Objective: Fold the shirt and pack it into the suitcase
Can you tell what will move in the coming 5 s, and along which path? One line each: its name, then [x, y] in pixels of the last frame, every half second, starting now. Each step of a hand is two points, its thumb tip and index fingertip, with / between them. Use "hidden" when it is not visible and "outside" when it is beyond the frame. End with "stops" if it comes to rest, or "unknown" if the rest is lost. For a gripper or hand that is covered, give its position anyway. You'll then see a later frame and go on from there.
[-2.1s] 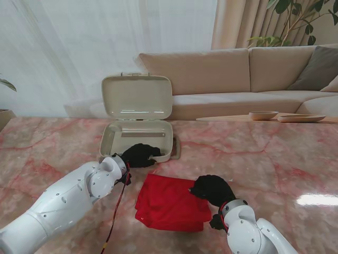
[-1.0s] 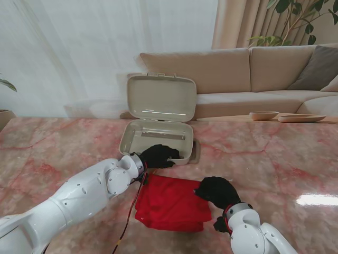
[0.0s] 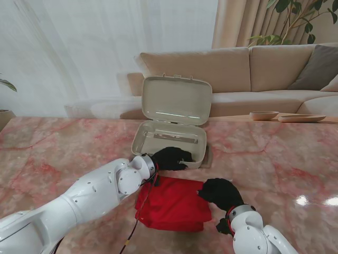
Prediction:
left robot hand: [187, 167]/[192, 161] [192, 170]/[196, 164] [195, 169]/[199, 163] [197, 165]/[200, 158] [181, 162]/[185, 153] [164, 183]/[165, 166] [166, 194]/[168, 176] [167, 201]/[168, 183] stops
right robot hand: [197, 192]/[203, 189] [198, 193]/[204, 189] [199, 193]/[204, 189] [199, 192]/[205, 189] [194, 187]/[201, 184] [185, 189]/[191, 178] [180, 195]/[187, 182] [178, 198]/[185, 184] [177, 199]/[185, 185] stops

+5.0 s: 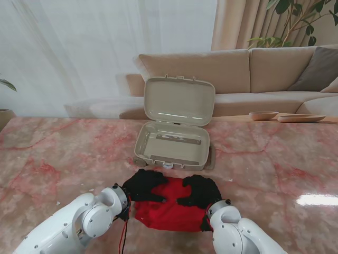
folded red shirt: [173, 204] [173, 204] [173, 205] [174, 207] [175, 210] [174, 213] [174, 217] [173, 220] [173, 219] [173, 214] [174, 201]
left robot hand: [165, 201]/[167, 182] [165, 202]/[168, 184] [164, 204]/[168, 184] [163, 206]/[168, 186] [163, 206]/[169, 187] [161, 205]/[171, 186] [162, 204]/[171, 188] [163, 202]/[171, 189] [164, 200]/[171, 188] [165, 195]/[170, 183] [165, 184]/[170, 172]
right robot hand: [176, 201]/[184, 185] [177, 201]/[184, 186] [177, 201]/[183, 185] [176, 199]/[181, 181] [177, 204]/[181, 185] [180, 205]/[182, 183] [182, 207]/[182, 187] [181, 208]/[180, 191] [182, 207]/[179, 191] [185, 201]/[180, 187] [186, 190]/[180, 176]

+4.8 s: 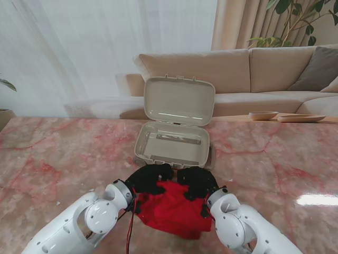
folded red shirt: [174, 208] [175, 187] [175, 165] [174, 146] [172, 141] [172, 142] stops
left robot hand: [165, 191]/[170, 178] [165, 172]/[170, 160] [163, 153]/[168, 142] [162, 134]/[165, 124] [161, 128]/[164, 118] [161, 129]/[164, 120] [161, 132]/[165, 123] [161, 134]/[165, 126] [160, 135]/[164, 128] [160, 133]/[164, 125] [158, 129]/[164, 119]
right robot hand: [185, 196]/[180, 182] [186, 178]/[180, 165] [184, 156]/[178, 143] [181, 136]/[176, 123] [178, 130]/[173, 118] [176, 131]/[172, 120] [177, 134]/[173, 124] [177, 136]/[173, 126] [176, 136]/[173, 127] [176, 135]/[175, 126] [179, 132]/[180, 121]

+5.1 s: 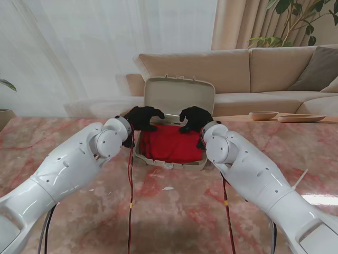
left robot hand: [157, 129]/[163, 117] [160, 132]/[165, 121] [161, 137]/[165, 125] [162, 142]/[165, 131] [150, 136]/[150, 126] [135, 136]/[132, 129] [134, 141]/[130, 137] [138, 145]/[134, 143] [141, 148]/[136, 146] [142, 151]/[136, 147] [141, 156]/[134, 151]
right robot hand: [180, 131]/[181, 120] [178, 137]/[180, 126] [179, 140]/[181, 131] [179, 143]/[181, 135] [186, 140]/[192, 133] [197, 141]/[207, 136] [201, 146]/[212, 143] [201, 151]/[211, 148] [200, 154]/[210, 150] [198, 157]/[210, 151] [196, 163]/[208, 155]

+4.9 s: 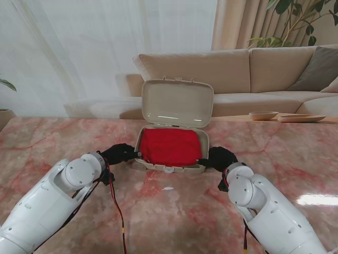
beige plastic suitcase: [175, 126] [174, 132] [172, 139] [171, 145] [171, 148] [171, 150] stops
folded red shirt: [170, 147] [168, 153] [167, 161] [165, 168] [164, 171] [164, 173] stops
left robot hand: [141, 155]/[135, 150] [139, 162]/[133, 157] [136, 171]/[129, 164] [133, 177]/[126, 169] [132, 180]/[125, 173] [130, 183]/[124, 175] [127, 183]/[123, 175] [122, 183]/[120, 176] [117, 180]/[116, 175] [115, 177]/[114, 171] [114, 176]/[113, 170]
right robot hand: [196, 161]/[209, 153] [195, 170]/[208, 160] [194, 180]/[207, 168] [192, 192]/[206, 179] [191, 196]/[205, 184] [192, 199]/[205, 187] [193, 201]/[205, 191] [197, 201]/[208, 193] [207, 187]/[218, 180] [221, 157]/[230, 143] [222, 138]/[230, 125]

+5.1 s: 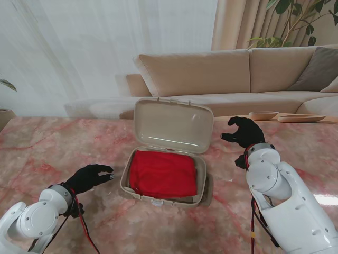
beige plastic suitcase: [170, 151] [169, 151] [168, 151] [168, 151] [168, 151] [168, 151] [168, 152] [167, 155] [167, 159] [166, 164] [165, 169]
left robot hand: [114, 176]/[112, 170] [114, 177]/[112, 172] [114, 177]/[113, 172] [115, 178]/[113, 173] [114, 178]/[113, 173] [114, 179]/[112, 174] [115, 179]/[113, 175] [115, 180]/[113, 175] [114, 180]/[112, 176] stops
right robot hand: [221, 136]/[229, 124] [214, 129]/[221, 119] [213, 128]/[220, 118] [213, 126]/[221, 116] [205, 126]/[214, 116] [201, 126]/[211, 116] [202, 129]/[212, 118] [202, 133]/[212, 121] [201, 139]/[210, 126] [201, 148]/[209, 134] [200, 157]/[207, 141]

